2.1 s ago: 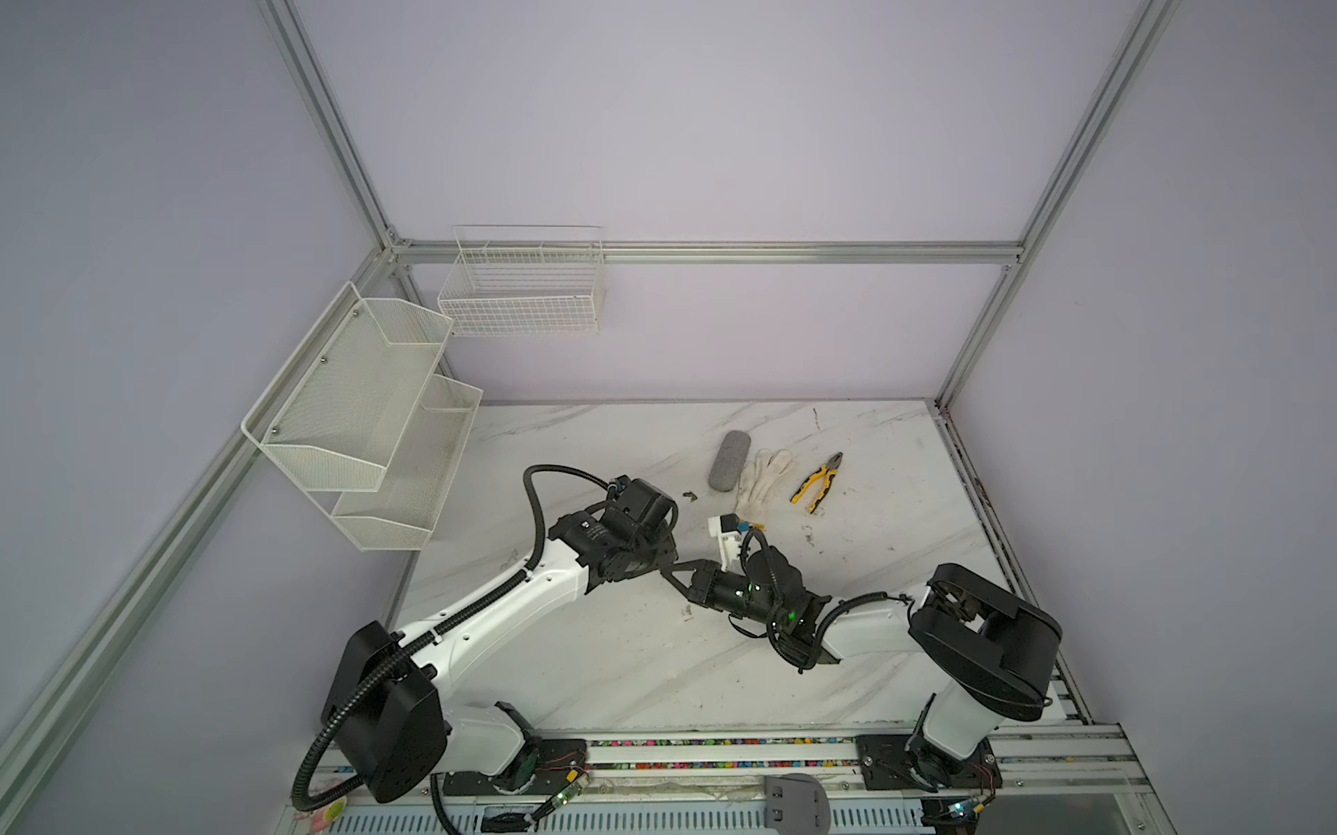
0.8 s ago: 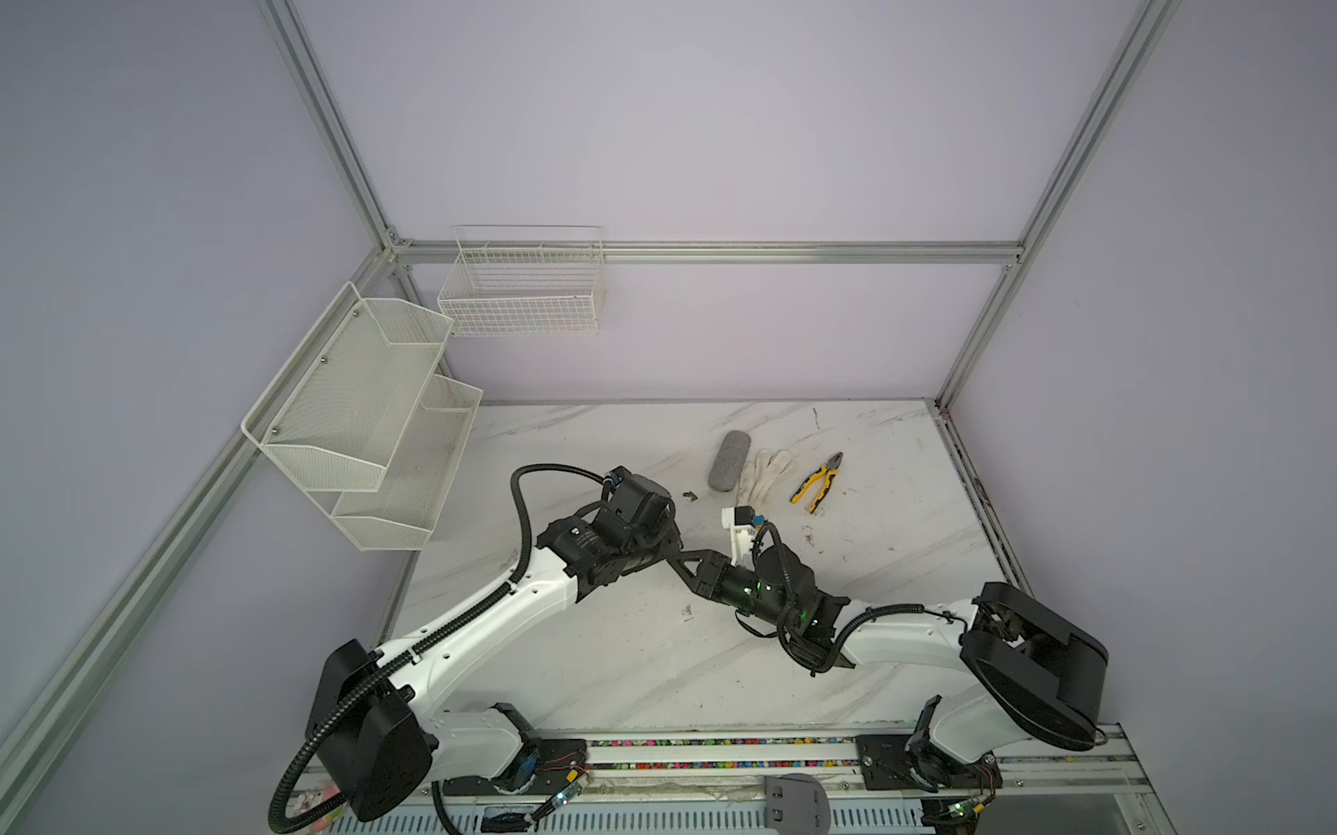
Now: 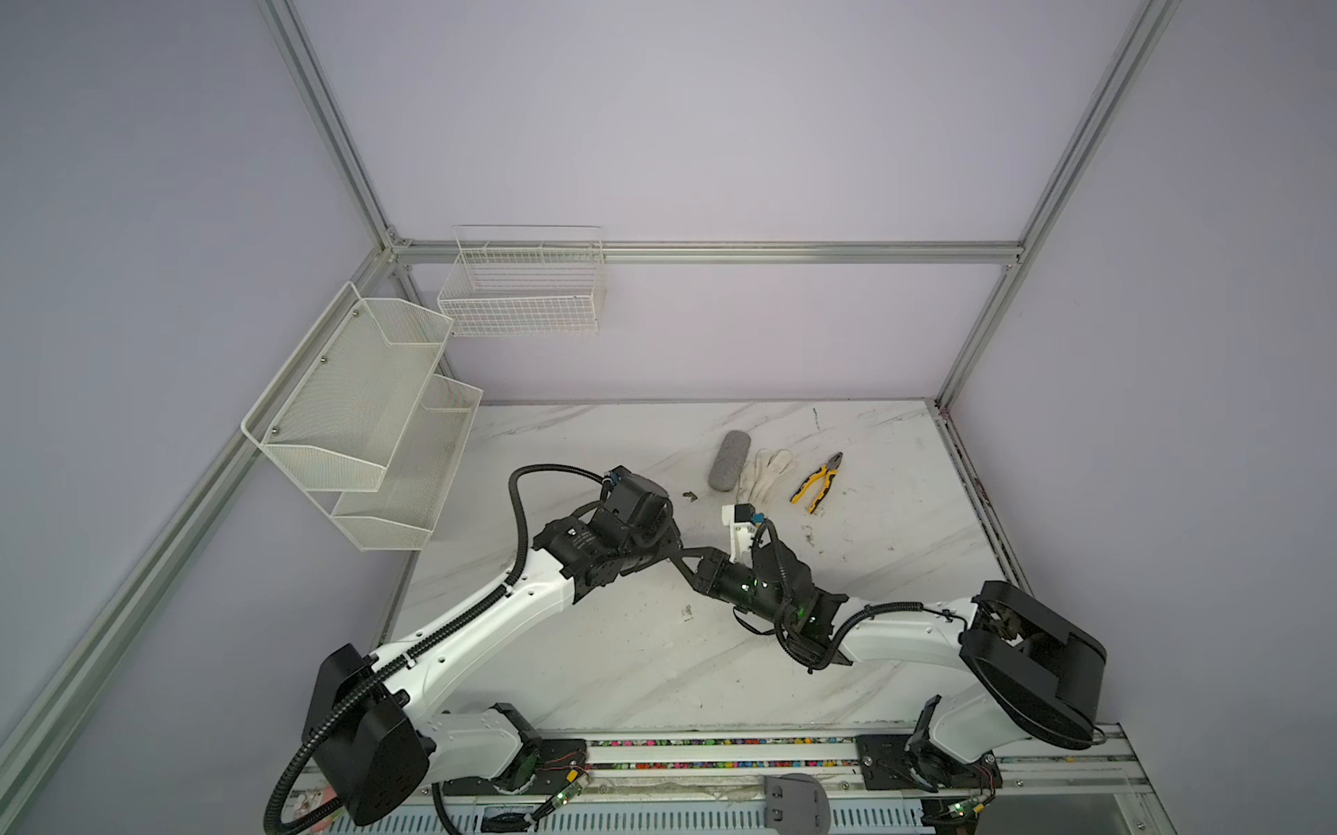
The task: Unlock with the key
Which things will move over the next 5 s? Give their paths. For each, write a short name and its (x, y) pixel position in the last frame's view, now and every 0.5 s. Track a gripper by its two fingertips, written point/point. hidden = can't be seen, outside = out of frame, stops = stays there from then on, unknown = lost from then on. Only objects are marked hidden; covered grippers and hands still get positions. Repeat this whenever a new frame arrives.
black padlock: hidden hidden hidden hidden (648, 516) (640, 515) (644, 524) (661, 542) stops
robot's left gripper: (663, 540)/(678, 533) (662, 539)/(677, 532) (654, 537)/(668, 528) (654, 534)/(666, 525) (656, 528)/(668, 519) (644, 524)/(658, 518) (638, 520)/(653, 524) (663, 544)/(675, 554) stops
robot's right gripper: (671, 554)/(674, 555) (670, 553)/(672, 554) (661, 552)/(662, 552) (660, 550)/(661, 550) (662, 544)/(662, 545) (657, 540)/(666, 543) (679, 513)/(703, 510) (666, 516)/(697, 505) stops

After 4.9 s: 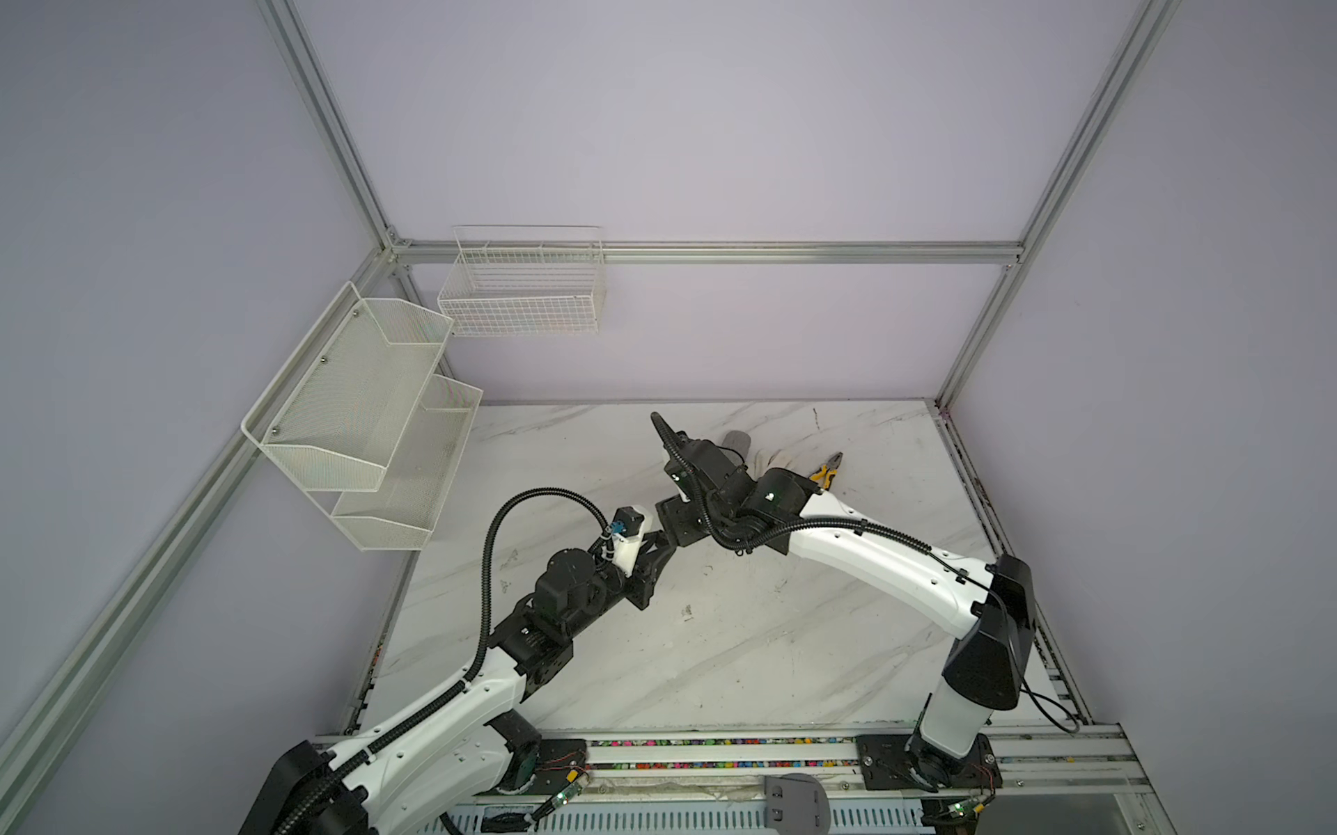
black padlock: (662, 543) (662, 541) (662, 541) (662, 541) (664, 541) (677, 572) hidden hidden hidden (704, 578) (704, 578)
robot's left gripper: (660, 536)/(674, 546) (658, 534)/(671, 545) (657, 534)/(670, 544) (656, 535)/(669, 545) (652, 535)/(666, 544) (663, 581)/(678, 582) (681, 595)/(697, 594) (693, 584)/(708, 584) (696, 582)/(711, 581) (687, 575)/(718, 573) (520, 489)/(578, 467)
robot's right gripper: (660, 518)/(696, 502) (661, 516)/(699, 499) (665, 506)/(704, 489) (673, 513)/(711, 495) (703, 515)/(744, 499) (736, 509)/(777, 510) (758, 507)/(796, 516) (759, 507)/(796, 517) (758, 506)/(795, 516) (762, 501)/(799, 512) (843, 433)/(891, 457)

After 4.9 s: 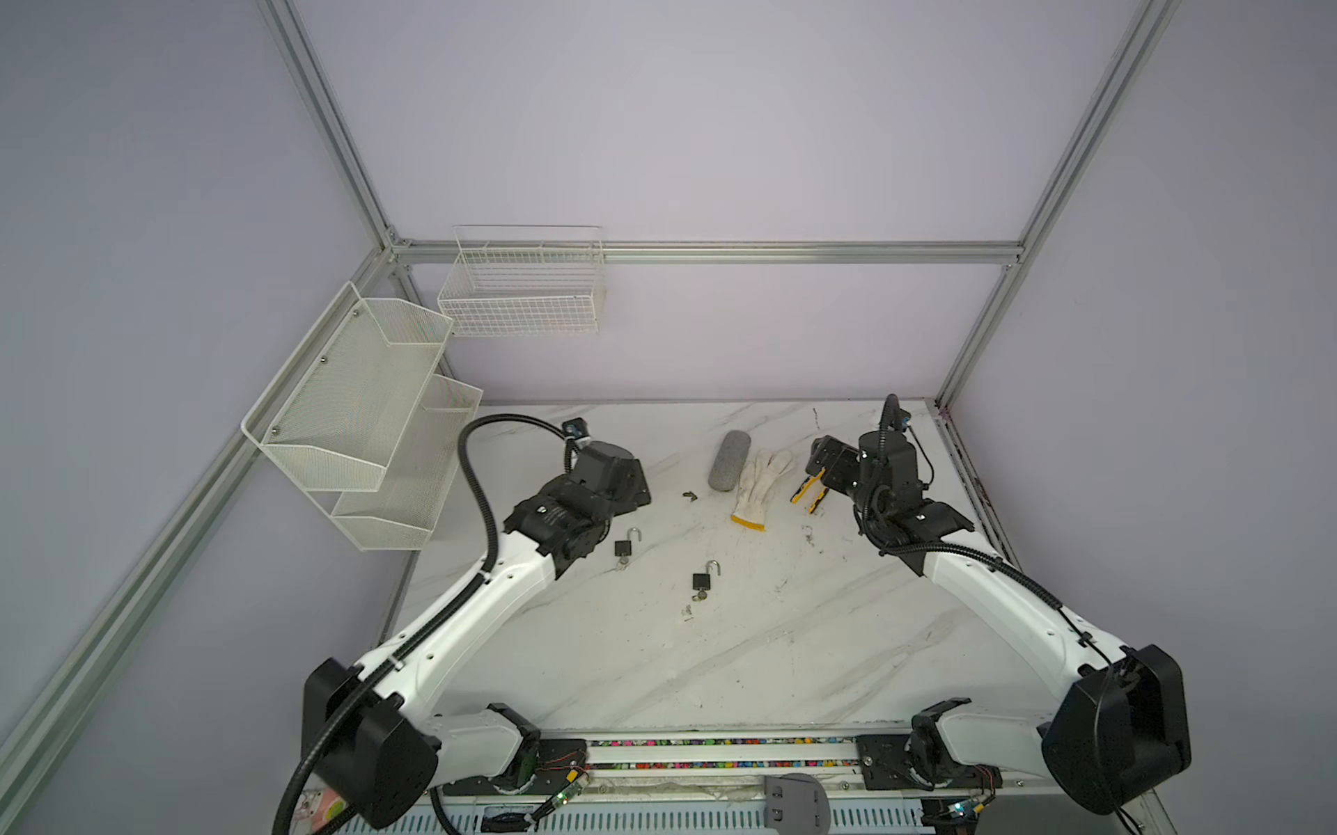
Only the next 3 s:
robot's left gripper: (577, 489)/(633, 473) (478, 542)/(532, 525) (500, 529)/(552, 521) stops
robot's right gripper: (818, 442)/(864, 463) (882, 484)/(932, 505) (854, 483)/(903, 490) stops

